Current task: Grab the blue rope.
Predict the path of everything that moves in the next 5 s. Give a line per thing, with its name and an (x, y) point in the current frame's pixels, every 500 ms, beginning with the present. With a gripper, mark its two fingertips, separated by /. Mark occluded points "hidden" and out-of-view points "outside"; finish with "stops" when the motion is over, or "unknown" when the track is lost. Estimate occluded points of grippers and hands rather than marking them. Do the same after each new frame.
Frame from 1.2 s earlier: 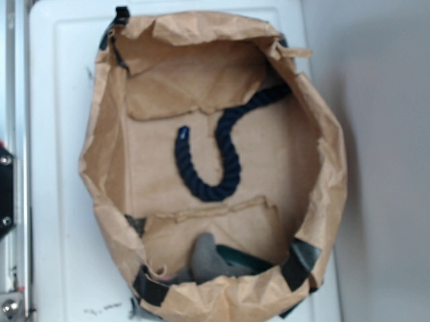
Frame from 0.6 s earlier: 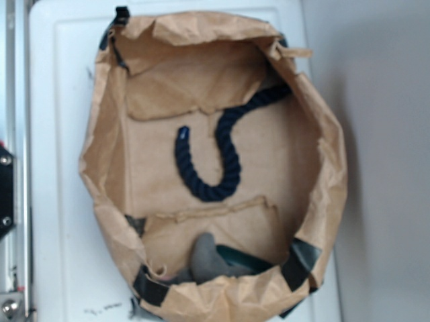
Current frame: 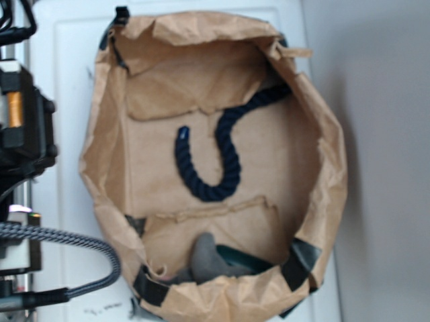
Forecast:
dark blue rope: (224, 145) (224, 145) (224, 145) (224, 145) (224, 145) (224, 145) (224, 145) (224, 145) (224, 145) (234, 141) (244, 137)
gray plush mouse: (208, 267) (208, 267) (208, 267) (208, 267) (208, 267) (208, 267) (208, 267) (208, 267) (208, 267) (210, 262) (212, 257)
dark green toy cucumber: (245, 260) (245, 260) (245, 260) (245, 260) (245, 260) (245, 260) (245, 260) (245, 260) (245, 260) (250, 260) (255, 260)
black robot gripper: (42, 91)/(42, 158) (188, 89)/(188, 152) (170, 117)/(167, 178) (161, 127)/(158, 188) (179, 111)/(175, 168) (200, 98)/(196, 151) (216, 117)/(210, 168) (233, 137)/(225, 184) (220, 144)/(211, 190) (242, 137)/(235, 180) (261, 128)/(252, 170)

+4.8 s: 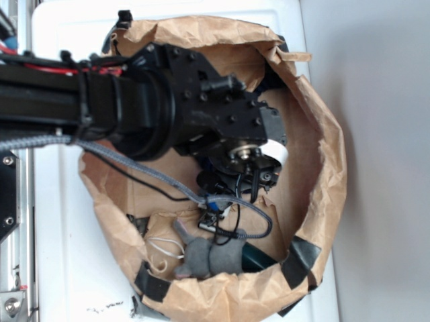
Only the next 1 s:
black robot gripper: (263, 131)/(255, 173) (256, 126)/(246, 166) (239, 127)/(232, 162)

